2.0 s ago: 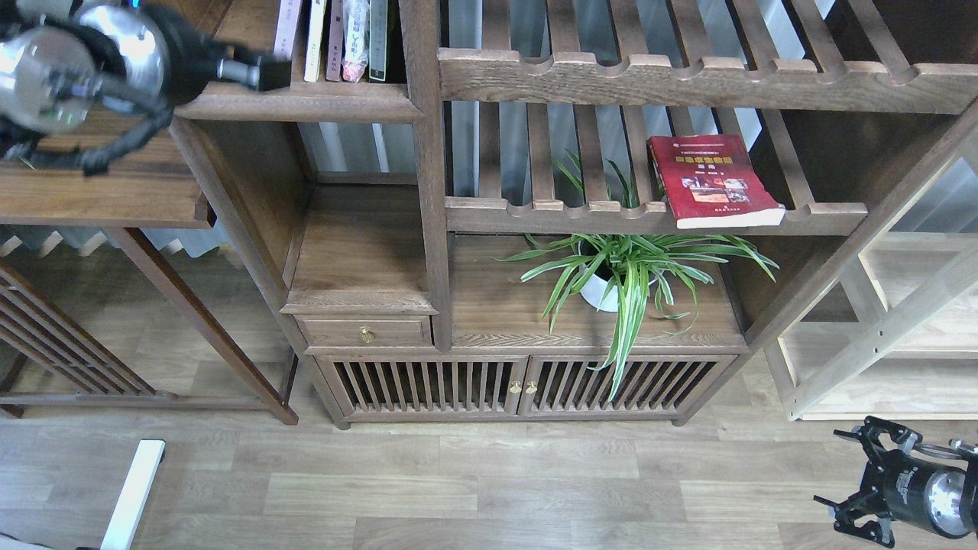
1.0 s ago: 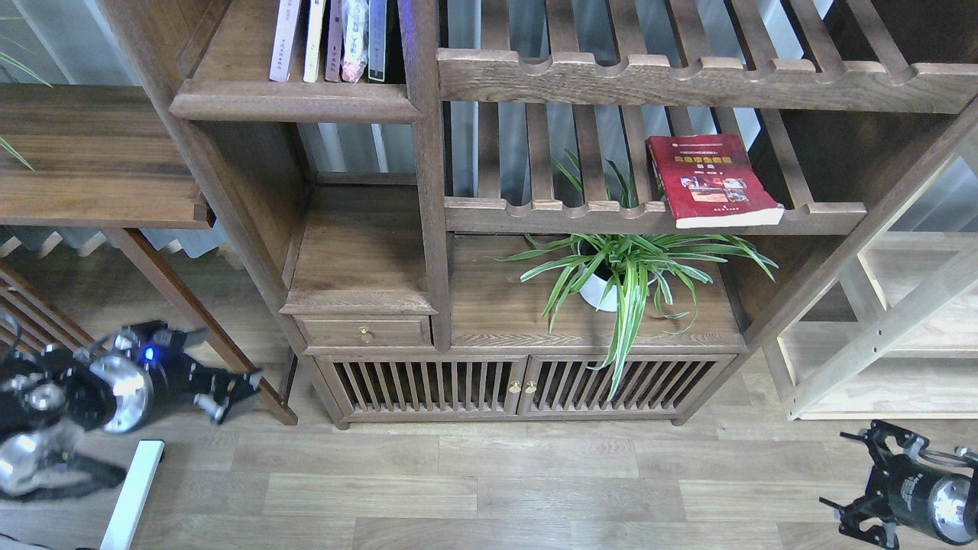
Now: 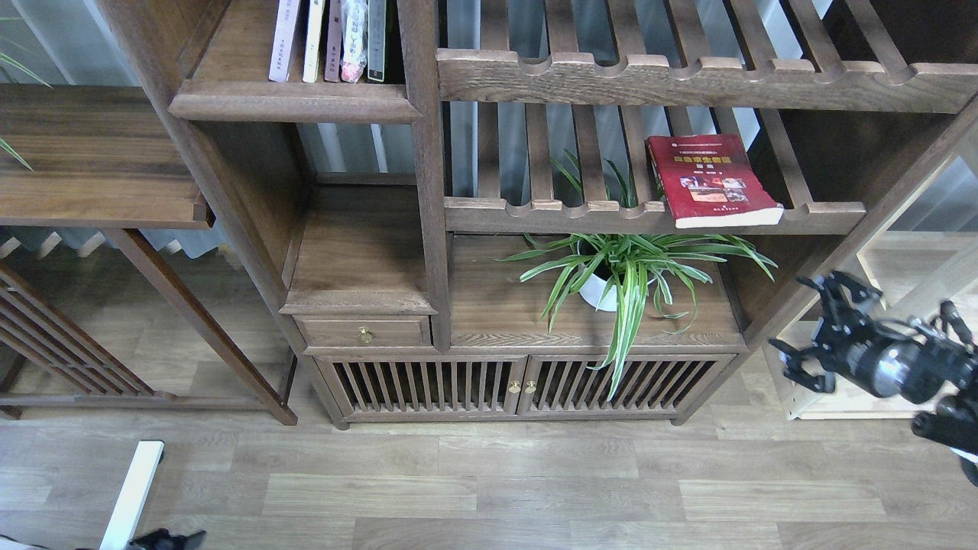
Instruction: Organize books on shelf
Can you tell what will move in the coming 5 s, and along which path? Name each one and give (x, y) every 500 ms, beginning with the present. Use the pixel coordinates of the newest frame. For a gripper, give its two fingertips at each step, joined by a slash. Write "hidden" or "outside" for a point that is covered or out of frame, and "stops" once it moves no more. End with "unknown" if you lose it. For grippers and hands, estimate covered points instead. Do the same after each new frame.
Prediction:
red book: (714, 180) (714, 180) (713, 180) (712, 175) (711, 171) (726, 180) (747, 199) (760, 211) (792, 212) (822, 223) (862, 265)
left gripper: (205, 533)/(165, 532) (210, 532)/(171, 533) (207, 527)/(169, 528) (204, 525)/(166, 527) (202, 524)/(164, 526) (200, 526)/(164, 527) (197, 524)/(160, 526) (200, 525)/(160, 525) (246, 545)/(190, 519) (248, 541)/(191, 515) (250, 517)/(194, 490)
right gripper: (798, 278)/(769, 341) (736, 206)/(712, 268) (722, 175)/(706, 237) (726, 169)/(719, 224) (723, 189)/(723, 217) (739, 206)/(741, 228) (762, 230)/(761, 251) (777, 246)/(775, 268) (832, 238)/(830, 262) (874, 253)/(870, 275) (918, 293)/(914, 315)

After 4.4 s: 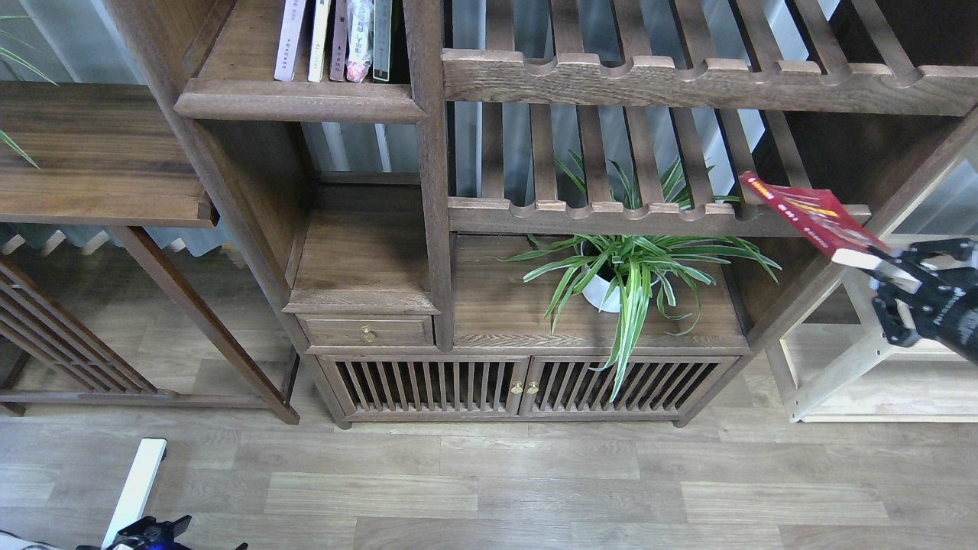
red book: (818, 218) (858, 260) (899, 302) (865, 344) (784, 371) (703, 398) (642, 406) (595, 392) (548, 378) (530, 364) (523, 358)
left gripper: (248, 544)/(191, 518) (250, 520)/(194, 492) (253, 496)/(196, 467) (282, 452)/(234, 417) (346, 443)/(318, 395) (410, 434)/(403, 373) (450, 435)/(452, 366) (468, 424)/(471, 358) (486, 414)/(491, 350) (478, 395)/(482, 340) (470, 379)/(471, 342)
right gripper: (870, 249)/(865, 270) (913, 289)/(909, 310) (957, 329)/(954, 350) (924, 365)/(922, 388) (841, 385)/(841, 408) (758, 406)/(760, 428) (697, 410)/(701, 432) (649, 392)/(655, 414) (602, 374)/(609, 397) (581, 359)/(589, 381) (573, 352)/(581, 374)

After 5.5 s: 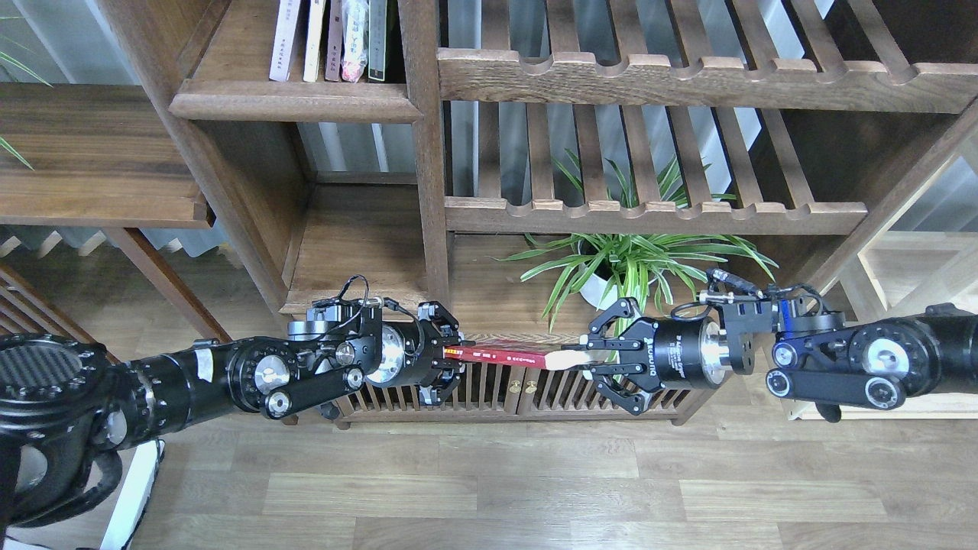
red book: (518, 353) (531, 354) (571, 351) (538, 293) (456, 180) (332, 52) (195, 11) (119, 3) (165, 4) (202, 2) (232, 3)
left gripper: (463, 364)/(463, 345) (474, 367)/(474, 348) (514, 367)/(514, 349) (477, 321)/(467, 301) (395, 226)/(376, 205) (294, 128)/(260, 106) (184, 79)/(142, 59) (128, 44)/(89, 33) (175, 32)/(142, 28) (204, 14)/(183, 9) (245, 19)/(222, 16)
right gripper: (567, 347)/(575, 370) (644, 317)/(650, 377) (777, 316)/(761, 384) (851, 381)/(826, 444) (872, 413)/(844, 475) (859, 414)/(831, 474) (849, 416)/(824, 477) (842, 419)/(816, 478) stops

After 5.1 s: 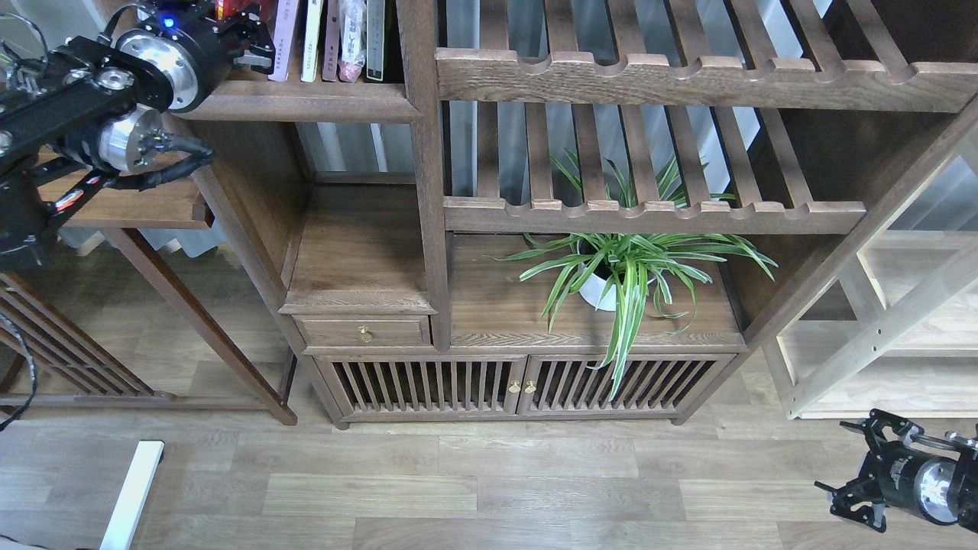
red book: (237, 3) (237, 5) (241, 9) (244, 12) (248, 15) stops
pale lavender book: (286, 34) (286, 34) (286, 34) (286, 34) (286, 34) (292, 34) (301, 34) stops
left gripper: (252, 20)/(228, 17) (248, 23)/(223, 18) (251, 29)/(226, 24) (254, 35)/(228, 30) (257, 41)/(231, 35) (270, 40)/(228, 28) (286, 39)/(227, 19) (302, 38)/(226, 11) (296, 35)/(232, 11) (286, 33)/(234, 12) (283, 30)/(231, 10)

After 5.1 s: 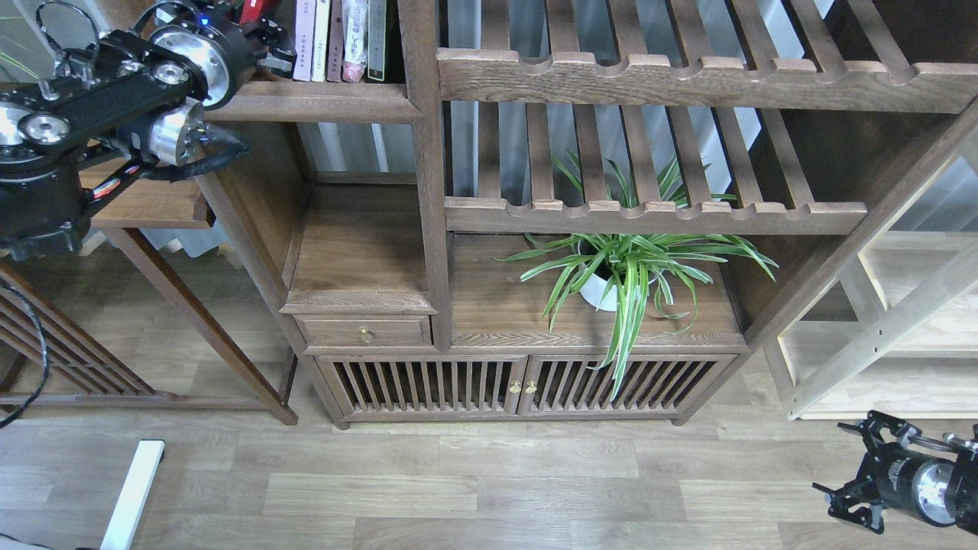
left gripper: (283, 29)/(231, 9) (277, 23)/(222, 7) (265, 27)/(207, 13) (257, 57)/(207, 38) (252, 127)/(211, 102) (254, 267)/(220, 240) (262, 434)/(226, 417) (260, 532)/(218, 532) outside outside outside
right gripper: (837, 425)/(811, 486) (837, 426)/(811, 487) (837, 431)/(813, 492) (841, 437)/(816, 498) (845, 443)/(821, 504) (849, 449)/(825, 511) (849, 473)/(827, 531) (852, 513)/(833, 548) (863, 541)/(845, 548) outside outside

